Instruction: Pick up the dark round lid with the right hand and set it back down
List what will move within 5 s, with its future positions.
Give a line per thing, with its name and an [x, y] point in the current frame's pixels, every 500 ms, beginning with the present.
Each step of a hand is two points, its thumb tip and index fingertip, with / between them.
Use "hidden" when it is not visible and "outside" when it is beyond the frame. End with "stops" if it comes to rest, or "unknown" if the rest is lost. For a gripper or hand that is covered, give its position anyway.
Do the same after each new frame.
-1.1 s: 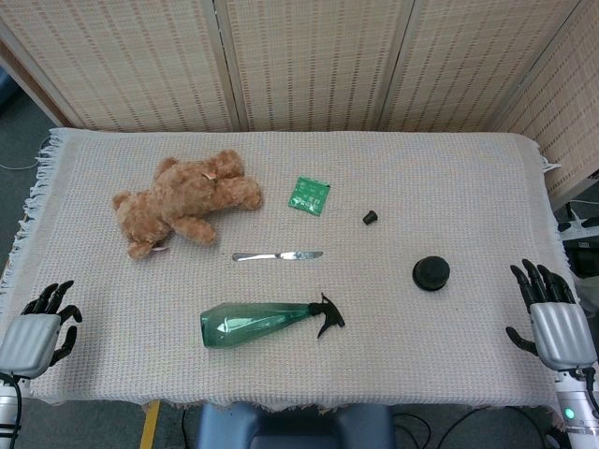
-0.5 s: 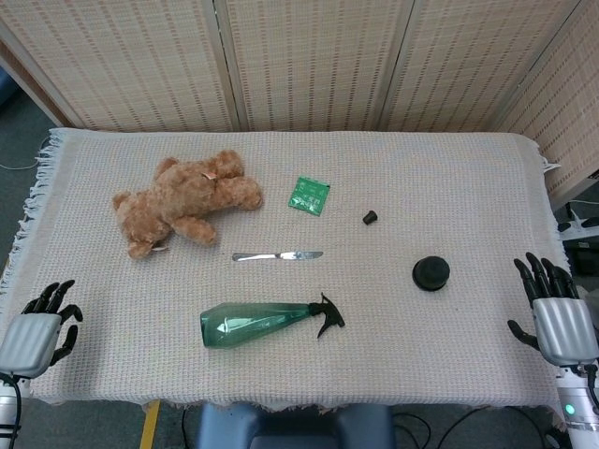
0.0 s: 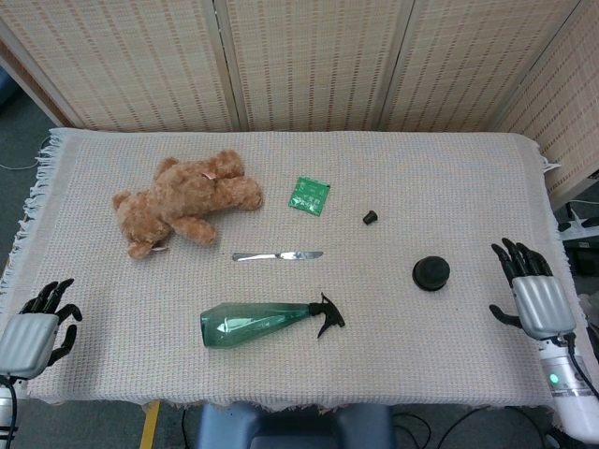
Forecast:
black round lid: [431, 272] [431, 272] [431, 272] [431, 272] [431, 273] [443, 265] [440, 266] [485, 268] [458, 256] [443, 271] [437, 281]
black round dice tray: [431, 274] [431, 274] [431, 274] [431, 274] [431, 274] [442, 265] [438, 265] [484, 268] [456, 255] [442, 271] [436, 282]
right robot hand: [490, 306]/[492, 245] [456, 296]/[451, 239] [438, 298]/[431, 245] [426, 293]/[419, 242] [425, 289]/[420, 255] [434, 282]/[432, 245] [429, 286]/[430, 242] [474, 286]/[474, 246] [445, 274]/[452, 231] [434, 290]/[434, 248] [429, 298]/[425, 263]

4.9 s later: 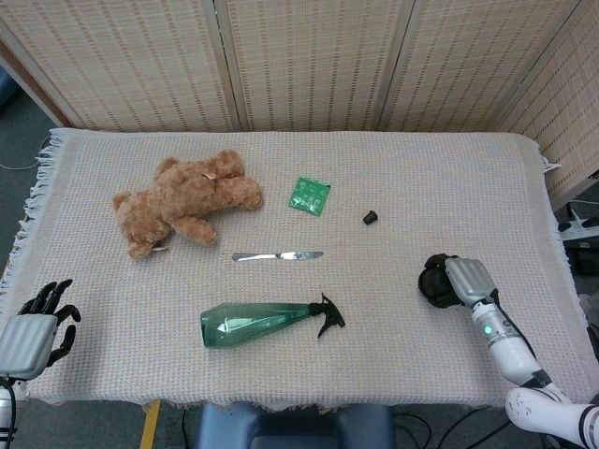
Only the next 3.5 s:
black round lid: [438, 283] [433, 277] [431, 279] [432, 279] [433, 278] [438, 280] [454, 298] [467, 319]
right robot hand: [431, 299]/[426, 265] [425, 293]/[421, 260] [425, 296]/[419, 260] [431, 297]/[424, 246] [433, 295]/[427, 249] [437, 296]/[434, 261] [457, 314]/[452, 277] [471, 334]/[461, 295]

